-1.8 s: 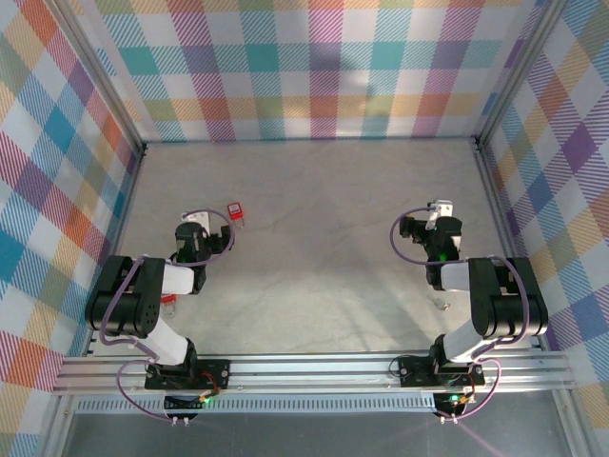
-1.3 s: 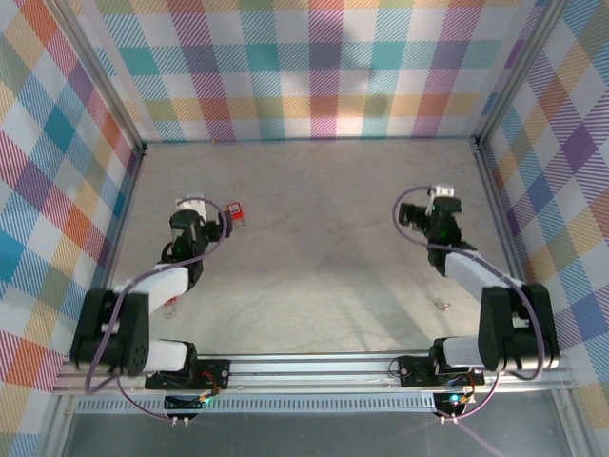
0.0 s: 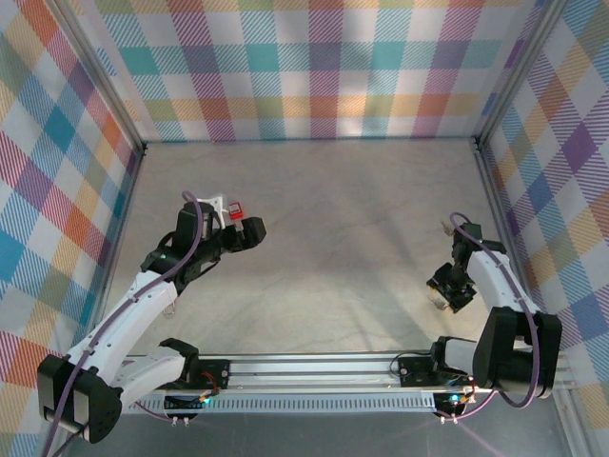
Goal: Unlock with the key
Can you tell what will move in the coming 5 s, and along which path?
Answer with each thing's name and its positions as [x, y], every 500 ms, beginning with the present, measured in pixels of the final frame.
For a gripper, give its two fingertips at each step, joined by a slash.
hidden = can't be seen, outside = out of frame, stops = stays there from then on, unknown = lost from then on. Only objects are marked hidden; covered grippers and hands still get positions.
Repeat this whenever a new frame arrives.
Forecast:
silver keys on a ring: [439, 303] [439, 303] [437, 302] [428, 296] [411, 282] [380, 260] [350, 238] [346, 237] [347, 238] [340, 236] [333, 235]
robot's left gripper: [232, 233]/[262, 226] [234, 233]/[262, 226] [235, 235]/[264, 227] [242, 238]/[270, 231] [286, 246]/[309, 236] [326, 244]/[336, 220] [350, 255]/[352, 227] [356, 241]/[355, 223] [356, 235]/[355, 229] [350, 230]/[350, 229] [334, 219]/[334, 218]
robot's right gripper: [436, 292]/[449, 305] [439, 300]/[447, 309] [440, 305]/[442, 307] [435, 300]/[436, 301] [413, 278]/[413, 279] [380, 243]/[380, 243] [352, 236]/[353, 237] [346, 238]/[346, 238] [347, 241]/[347, 241] [346, 245]/[347, 246] [333, 230]/[345, 243]

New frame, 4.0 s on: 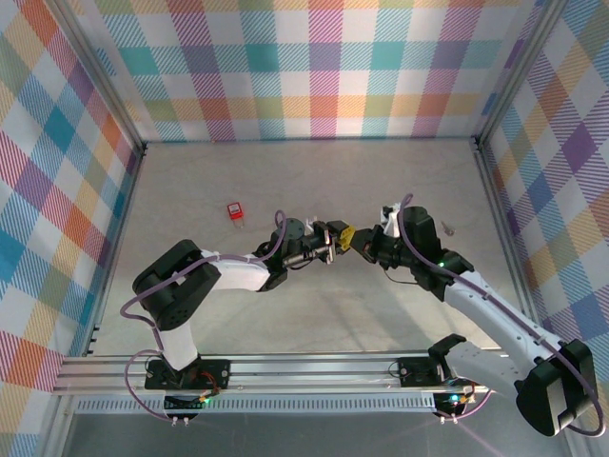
silver keys on a ring: [347, 238] [340, 236] [333, 235] [328, 227] [321, 222] [315, 219] [316, 220] [318, 221] [323, 234] [327, 242] [329, 242]
robot's left gripper: [356, 235]/[355, 229] [350, 229]/[350, 229] [334, 219]/[334, 218] [329, 216]/[330, 216] [322, 200]/[322, 200] [322, 201]/[322, 200] [321, 200]/[321, 200] [301, 213]/[316, 196] [231, 208]/[260, 192] [221, 212]/[244, 204] [225, 214]/[244, 208]
robot's right gripper: [347, 241]/[347, 241] [346, 245]/[347, 246] [333, 230]/[345, 243] [328, 223]/[335, 232] [320, 218]/[322, 225] [314, 219]/[315, 224] [315, 220]/[315, 221] [316, 224]/[317, 224] [328, 242]/[328, 243] [332, 247]/[333, 247] [332, 247]/[333, 248]

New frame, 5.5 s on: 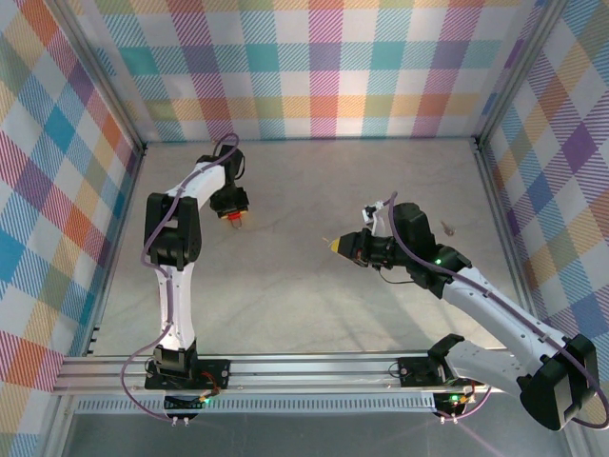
red padlock: [234, 215] [269, 220] [303, 226] [316, 239] [322, 252] [322, 257] [321, 262] [320, 267] [318, 273] [316, 279] [315, 282]
silver keys on a ring: [329, 242] [340, 242] [350, 242] [348, 245] [344, 249] [342, 255] [340, 261] [338, 267] [335, 274] [333, 280] hidden
robot's left gripper: [228, 215]/[239, 213] [254, 217]/[264, 217] [302, 218]/[307, 229] [325, 242]/[325, 255] [326, 243]/[326, 257] [326, 247]/[325, 260] [325, 253]/[324, 266] [324, 260]/[323, 273] [320, 270]/[320, 283] [319, 272]/[317, 285] [315, 279]/[312, 292]
robot's right gripper: [333, 248]/[334, 248] [353, 239]/[354, 239] [356, 244]/[357, 245] [349, 248]/[350, 248] [347, 253]/[348, 253] [344, 257]/[345, 258] [343, 262]/[344, 262] [342, 269]/[343, 269] [338, 280]/[339, 280] [337, 283]/[338, 283] [335, 288]/[335, 287]

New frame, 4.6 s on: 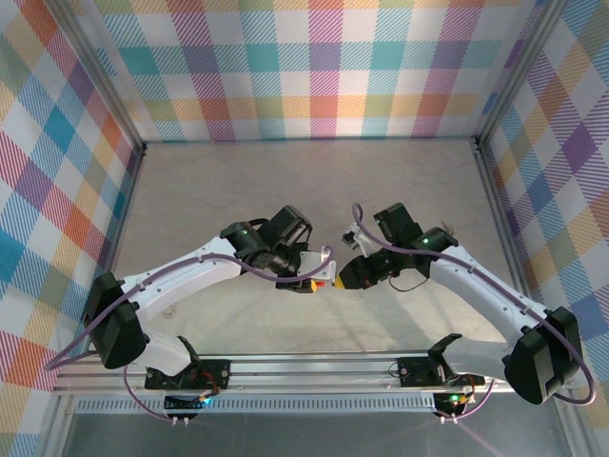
silver keys on a ring: [332, 282] hidden hidden hidden [337, 278] [343, 279] [347, 281] [343, 281] stops
robot's left gripper: [318, 273]/[316, 286] [315, 279]/[312, 293] [314, 282]/[312, 295] [316, 281]/[315, 294] [317, 273]/[317, 286] [322, 268]/[322, 281] [333, 277]/[332, 291] [327, 276]/[326, 289] [328, 274]/[326, 288] [325, 280]/[323, 293] [326, 280]/[324, 293]
robot's right gripper: [337, 285]/[337, 284] [334, 288]/[335, 288] [330, 290]/[330, 290] [327, 287]/[328, 287] [328, 278]/[329, 279] [335, 270]/[335, 271] [349, 239]/[361, 264] [361, 252]/[377, 261] [352, 286]/[364, 269] [339, 295]/[345, 275] [338, 290]/[340, 278]

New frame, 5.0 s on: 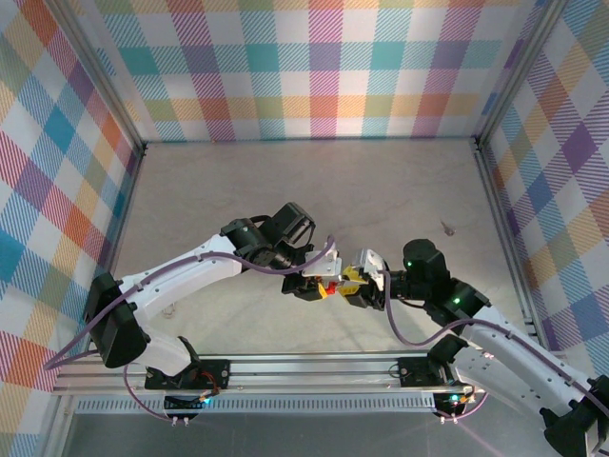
red padlock: [324, 284] [324, 284] [324, 284] [325, 285] [325, 285] [325, 285] [325, 285] [324, 284] [331, 292] [342, 300] [344, 301]
silver keys on a ring: [341, 284] [340, 283] [340, 283] [341, 284] [341, 285] hidden hidden hidden hidden [325, 317] [325, 318]
robot's left gripper: [326, 280]/[324, 293] [325, 280]/[324, 293] [325, 280]/[323, 293] [327, 283]/[325, 296] [328, 283]/[326, 296] [328, 283]/[326, 296] [326, 283]/[325, 296] [328, 274]/[326, 298] [315, 271]/[316, 297] [306, 269]/[313, 292] [325, 286]/[337, 302]
robot's right gripper: [338, 290]/[340, 278] [338, 286]/[338, 283] [336, 302]/[341, 274] [330, 297]/[335, 270] [329, 294]/[333, 274] [329, 296]/[332, 277] [329, 293]/[331, 282] [329, 292]/[331, 281] [331, 291]/[333, 284] [331, 290]/[336, 276] [373, 259]/[392, 267]

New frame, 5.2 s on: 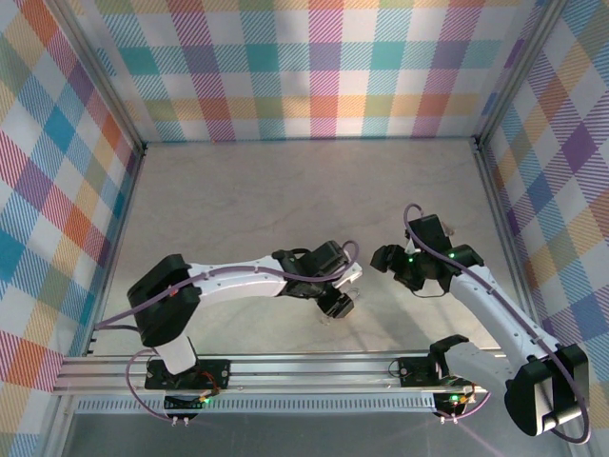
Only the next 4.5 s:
red padlock: [344, 301] [344, 301] [344, 301] [344, 301] [344, 301] [345, 303] [353, 299] [352, 301] [356, 299] [360, 298]
robot's left gripper: [334, 292]/[347, 308] [329, 296]/[344, 310] [330, 297]/[346, 310] [330, 298]/[347, 310] [332, 302]/[344, 312] [333, 306]/[342, 313] [341, 305]/[349, 313] [339, 306]/[347, 314] [344, 302]/[352, 310] [348, 302]/[355, 310]
robot's right gripper: [374, 264]/[394, 276] [375, 264]/[394, 277] [375, 267]/[394, 280] [375, 271]/[394, 284] [375, 270]/[394, 284] [370, 278]/[380, 288] [364, 279]/[372, 287] [362, 281]/[370, 288] [363, 284]/[369, 291] [367, 290]/[368, 291]

